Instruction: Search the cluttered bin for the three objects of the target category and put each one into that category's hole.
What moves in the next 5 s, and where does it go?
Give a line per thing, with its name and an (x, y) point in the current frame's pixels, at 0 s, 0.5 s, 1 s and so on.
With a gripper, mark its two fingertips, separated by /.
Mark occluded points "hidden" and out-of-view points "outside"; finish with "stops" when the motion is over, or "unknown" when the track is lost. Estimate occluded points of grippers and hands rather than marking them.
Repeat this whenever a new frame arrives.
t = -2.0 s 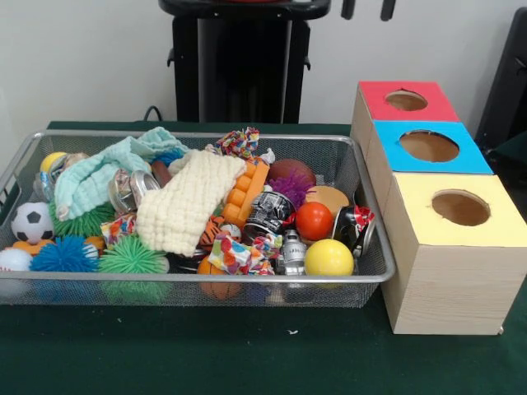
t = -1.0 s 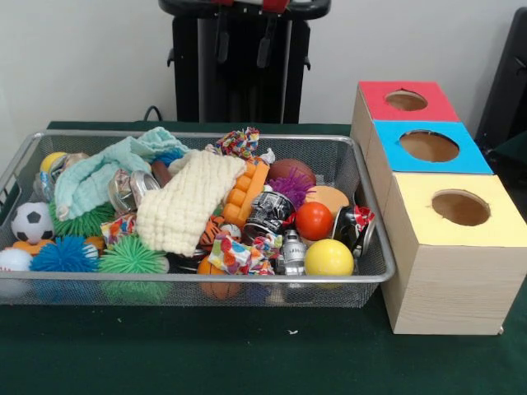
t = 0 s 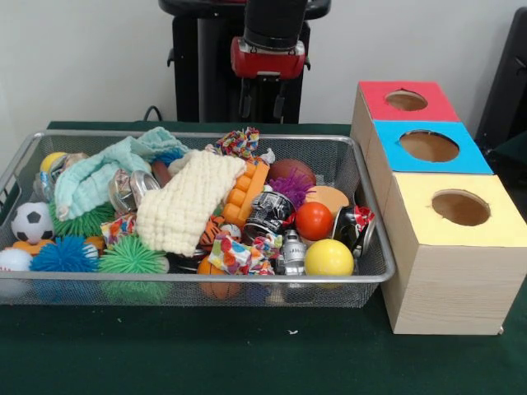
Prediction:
gripper: (270, 115)/(245, 115) (256, 117)/(233, 117) (240, 120)/(217, 120) (237, 132)/(214, 132) (236, 135)/(213, 135) (239, 141)/(217, 141) (236, 131)/(213, 131) (227, 122)/(203, 121) (229, 123)/(203, 121) (239, 130)/(214, 130) (243, 136)/(217, 136)

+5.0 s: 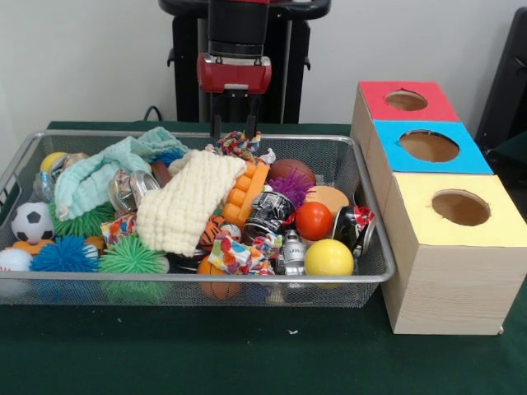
crumpled multicoloured paper: (239, 150) (240, 150) (243, 152) (248, 153) (241, 147) (236, 125) (253, 107) (278, 89) (338, 78) (394, 74) (397, 89)
gripper: (243, 136)/(217, 136) (248, 143)/(223, 143) (252, 148)/(232, 149) (252, 149)/(252, 149) (245, 139)/(245, 139) (240, 112)/(240, 112) (257, 91)/(257, 91) (285, 72)/(285, 72) (338, 61)/(338, 61) (408, 52)/(408, 52) (408, 65)/(408, 65)

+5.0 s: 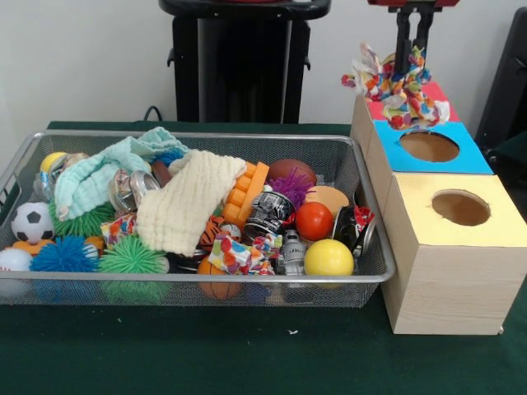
crumpled multicoloured paper: (397, 89) (383, 123) (403, 126) (425, 133) (429, 152) (427, 157) (445, 150) (463, 143) (468, 141) (466, 142) (459, 146)
gripper: (408, 65)/(408, 65) (391, 104)/(391, 104) (410, 108)/(410, 108) (437, 110)/(437, 110) (437, 136)/(437, 136) (432, 145)/(432, 145) (457, 132)/(457, 132) (477, 123)/(477, 123) (480, 120)/(480, 120) (481, 120)/(481, 120) (471, 125)/(471, 125)

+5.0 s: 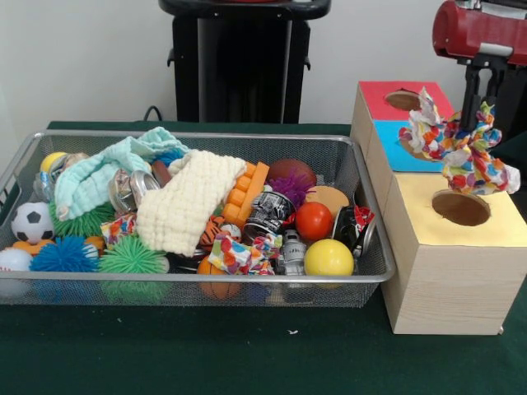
crumpled multicoloured paper: (459, 146) (426, 162) (418, 164) (426, 161) (435, 159) (444, 158) (447, 158) (450, 159) (451, 160) (453, 161) (451, 164)
gripper: (471, 125)/(471, 125) (438, 142)/(438, 142) (428, 146)/(428, 146) (434, 142)/(434, 142) (453, 139)/(453, 139) (461, 137)/(461, 137) (461, 138)/(461, 138) (463, 139)/(463, 139) (465, 140)/(465, 140) (468, 141)/(468, 141) (470, 142)/(464, 141)

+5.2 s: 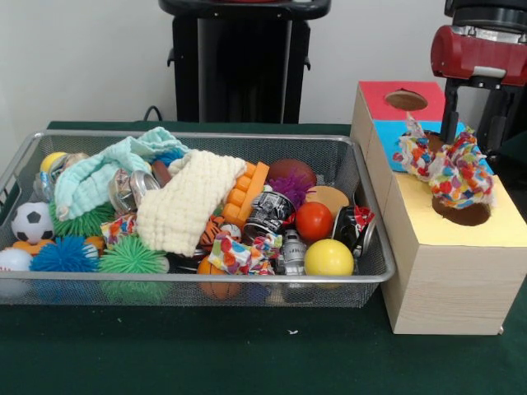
gripper: (482, 144)/(450, 140) (483, 144)/(450, 140) (496, 134)/(462, 129) (500, 123)/(464, 117) (504, 119)/(467, 113) (502, 119)/(470, 113) (486, 115)/(486, 115) (486, 109)/(486, 109) (462, 107)/(462, 107) (431, 101)/(431, 101) (426, 104)/(426, 104)

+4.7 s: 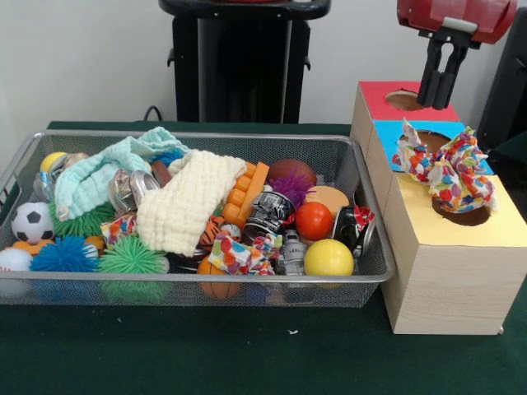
gripper: (427, 102)/(427, 102) (427, 106)/(427, 106) (436, 111)/(436, 111) (452, 121)/(452, 121) (445, 130)/(445, 130) (428, 138)/(428, 138) (427, 139)/(427, 139) (427, 139)/(427, 139) (428, 141)/(428, 141) (434, 143)/(434, 143) (445, 146)/(445, 146)

